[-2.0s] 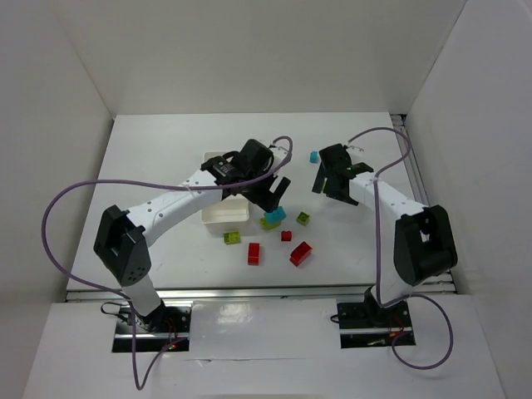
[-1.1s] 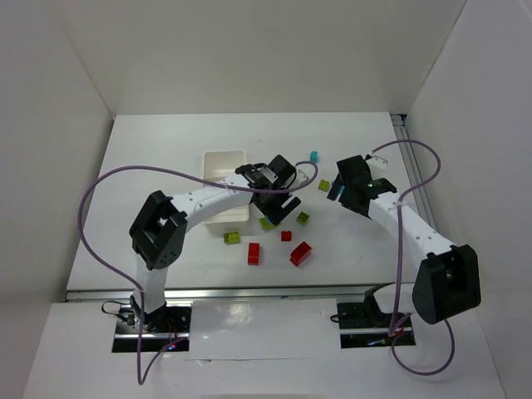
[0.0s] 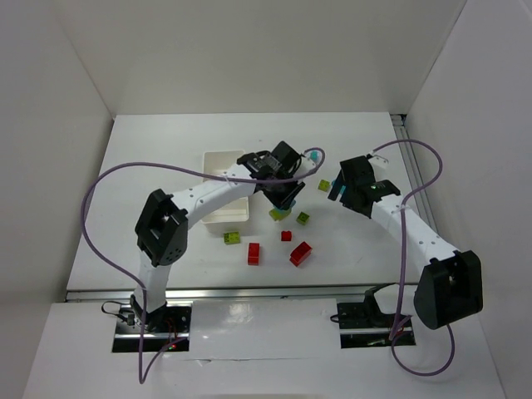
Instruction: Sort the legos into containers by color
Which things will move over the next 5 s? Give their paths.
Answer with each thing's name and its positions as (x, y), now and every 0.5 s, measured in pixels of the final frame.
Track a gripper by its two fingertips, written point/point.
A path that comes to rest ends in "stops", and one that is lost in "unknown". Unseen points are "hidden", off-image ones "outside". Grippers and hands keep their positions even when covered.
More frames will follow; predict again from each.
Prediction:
rounded blue lego: (285, 204) (262, 158) (265, 164) (264, 164) (263, 164) (252, 161) (226, 157) (219, 170) (214, 172) stops
long green lego: (280, 213) (266, 170) (271, 176) (270, 175) (270, 175) (275, 177) (305, 179) (310, 185) (294, 189) (284, 194) (281, 197)
small green lego: (280, 216) (270, 174) (275, 181) (274, 180) (275, 180) (280, 182) (310, 183) (315, 188) (299, 194) (289, 200) (286, 202)
robot's left gripper: (279, 200)/(285, 206) (258, 158)/(263, 160) (262, 165)/(263, 166) (262, 164)/(262, 165) (262, 164)/(262, 165) (248, 162)/(250, 162) (222, 159)/(229, 157) (217, 164)/(238, 161) (251, 172)/(262, 176) (270, 188)/(273, 194) (278, 197)/(278, 202)
robot's right gripper: (338, 197)/(364, 208) (302, 180)/(324, 180) (283, 185)/(295, 180) (276, 180)/(283, 174) (270, 178)/(271, 175) (275, 180)/(279, 179) (306, 180)/(314, 183) (313, 186)/(321, 188) (294, 190)/(301, 189) (284, 199)/(289, 196) (282, 200)/(286, 197)

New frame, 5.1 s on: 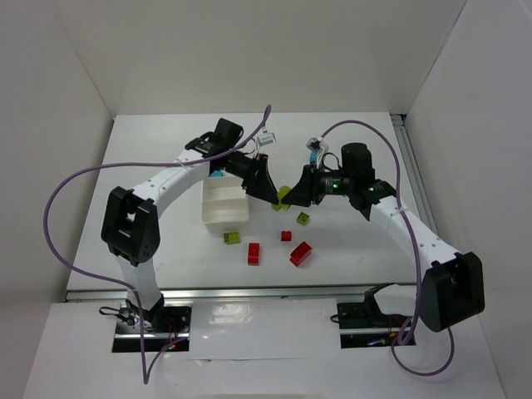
long green lego: (280, 197) (280, 197) (280, 196) (274, 190) (238, 177) (220, 184) (221, 193) (221, 193) (219, 194) hidden hidden
small green lego: (286, 203) (286, 203) (286, 201) (288, 198) (299, 194) (304, 191) (279, 184) hidden (239, 194) stops
robot's left gripper: (278, 197)/(278, 202) (280, 199)/(279, 202) (280, 198)/(280, 200) (277, 193)/(277, 194) (231, 180)/(236, 180) (214, 185)/(222, 185) (204, 174)/(224, 174) (155, 182)/(178, 173) (176, 216)/(198, 211) (214, 244)/(240, 242) (220, 240)/(245, 236)
robot's right gripper: (282, 200)/(286, 197) (281, 199)/(284, 197) (282, 198)/(286, 195) (283, 194)/(287, 192) (295, 188)/(303, 187) (304, 186)/(312, 186) (264, 177)/(273, 176) (220, 181)/(229, 177) (213, 180)/(232, 172) (277, 159)/(303, 158) (287, 176)/(313, 175)

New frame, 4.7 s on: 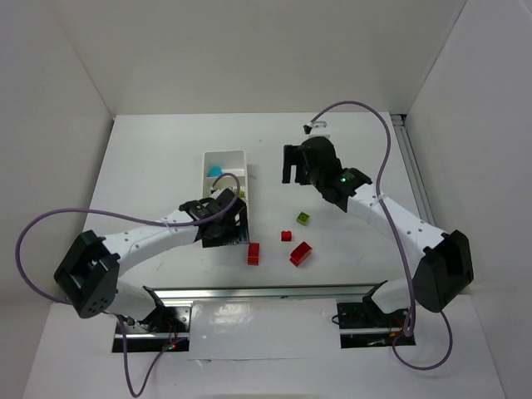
rectangular red lego: (254, 254) (254, 254) (254, 254) (254, 254) (254, 254) (255, 254) (258, 254) (260, 254) hidden hidden (222, 214)
robot's left gripper: (219, 244)/(245, 241) (220, 241)/(243, 237) (224, 240)/(237, 238) (227, 223)/(243, 221) (223, 184)/(237, 181) (223, 188)/(236, 185) (217, 187)/(241, 183) (197, 162)/(223, 154) (179, 163)/(205, 153) (160, 166)/(185, 153) (161, 166)/(186, 153)
robot's right gripper: (285, 170)/(311, 169) (288, 177)/(314, 176) (291, 181)/(316, 180) (292, 180)/(317, 179) (303, 170)/(328, 172) (266, 205)/(291, 203) (246, 243)/(271, 237) (253, 255)/(264, 252) (230, 211)/(240, 207) (222, 197)/(231, 193) (218, 196)/(236, 188)

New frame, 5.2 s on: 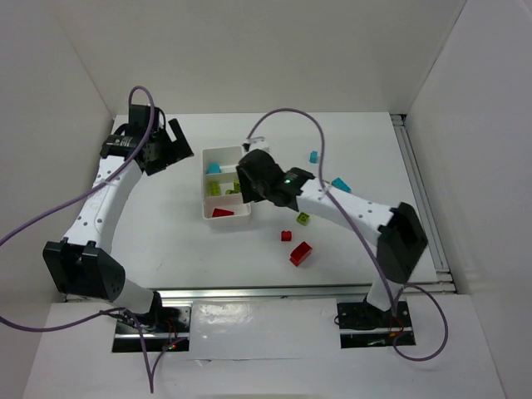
small red lego: (286, 236) (286, 236) (284, 237) (273, 214) hidden (222, 206) (226, 209) hidden (226, 209) hidden (226, 209)
rounded red lego: (301, 253) (301, 253) (301, 253) (301, 253) (301, 253) (301, 253) (301, 253) (301, 253) (298, 250) (285, 219) (266, 181)
curved red lego: (299, 257) (299, 257) (299, 257) (299, 257) (299, 257) (299, 257) (299, 257) (299, 257) (297, 254) (286, 225) (274, 189)
robot's left gripper: (166, 166)/(191, 154) (187, 165)/(213, 157) (185, 165)/(212, 158) (176, 165)/(202, 156) (163, 167)/(190, 157) (166, 167)/(193, 158) (248, 197)/(272, 207) (284, 241)/(304, 259) (291, 247)/(303, 258) (280, 219)/(288, 224) (263, 185)/(269, 186)
robot's right gripper: (245, 192)/(260, 188) (274, 232)/(298, 229) (279, 235)/(288, 234) (250, 191)/(260, 190) (226, 198)/(237, 195) (239, 192)/(258, 188) (315, 212)/(338, 221) (353, 211)/(372, 228) (355, 213)/(374, 229) (338, 205)/(357, 219) (295, 184)/(312, 187)

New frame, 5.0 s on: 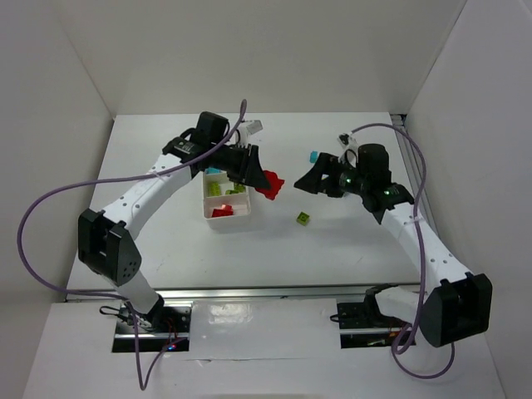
white three-compartment tray: (226, 187) (226, 187) (226, 187) (226, 187) (226, 187) (226, 187) (226, 187) (226, 187) (226, 187) (230, 189) (247, 195)
rounded blue lego: (214, 169) (214, 169) (214, 169) (214, 169) hidden hidden hidden (214, 169) (214, 169) (221, 170) (247, 174)
long green lego: (214, 189) (214, 189) (214, 189) (214, 189) hidden hidden (214, 189) (214, 189) (214, 189) (219, 189) (238, 193)
small green lego: (239, 187) (239, 187) (239, 187) (239, 187) (239, 187) (239, 187) (239, 187) hidden hidden (244, 189) (262, 197)
sloped green lego: (231, 192) (231, 192) (231, 192) (231, 192) (231, 192) (231, 192) (231, 192) (231, 192) hidden (236, 194) (253, 202)
small red lego: (226, 209) (226, 209) (226, 209) (226, 209) (226, 209) (226, 209) (226, 209) (226, 209) (226, 209) (229, 210) (239, 216)
rounded red lego: (266, 181) (261, 175) (258, 173) (245, 168) (229, 186) (220, 201) (218, 205) (218, 206) (218, 206) (220, 207) (230, 211)
curved red lego: (274, 189) (271, 181) (271, 180) (277, 180) (278, 184) (273, 187) (257, 188) (236, 194) (239, 209) (242, 212) (251, 223)
robot's left gripper: (263, 185)/(269, 186) (259, 178)/(261, 178) (260, 178)/(261, 178) (253, 175)/(254, 175) (222, 184)/(229, 183) (213, 204)/(222, 204) (209, 202)/(228, 203) (183, 174)/(204, 170) (185, 181)/(207, 173) (195, 170)/(212, 159) (241, 167)/(257, 162)
robot's right gripper: (295, 184)/(312, 187) (277, 180)/(286, 175) (267, 181)/(273, 177) (270, 178)/(274, 177) (279, 181)/(287, 181) (272, 185)/(281, 185) (261, 185)/(270, 184) (232, 191)/(241, 189) (231, 193)/(248, 187) (283, 154)/(302, 156) (294, 161)/(313, 165)

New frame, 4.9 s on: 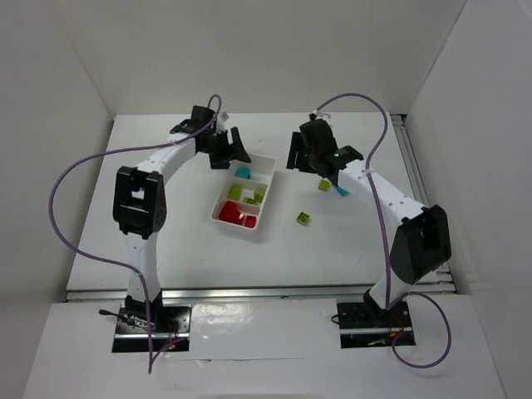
rounded blue lego: (243, 173) (259, 178) stops
long green lego: (234, 192) (246, 195) stops
small green lego: (259, 195) (269, 202) stops
sloped green lego: (250, 200) (259, 207) stops
small blue lego: hidden (313, 156) (313, 156) (313, 156) hidden (275, 185) stops
rectangular blue lego: (341, 187) (341, 187) (341, 187) (341, 187) (341, 187) hidden (341, 187) (341, 187) (342, 186) (348, 183) (313, 175)
robot's left gripper: (232, 168)/(249, 161) (241, 155)/(257, 150) (205, 160)/(226, 154) (199, 167)/(221, 163) (188, 164)/(211, 159) (187, 168)/(210, 164) (186, 168)/(210, 164) (190, 171)/(213, 167) stops
robot's right gripper: (290, 162)/(309, 165) (315, 154)/(333, 160) (306, 155)/(323, 159) (312, 154)/(317, 155) (283, 145)/(290, 146) (268, 164)/(278, 164) (295, 152)/(312, 155) (332, 181)/(354, 187) (338, 192)/(361, 195) (344, 181)/(356, 184) (332, 175)/(341, 176)

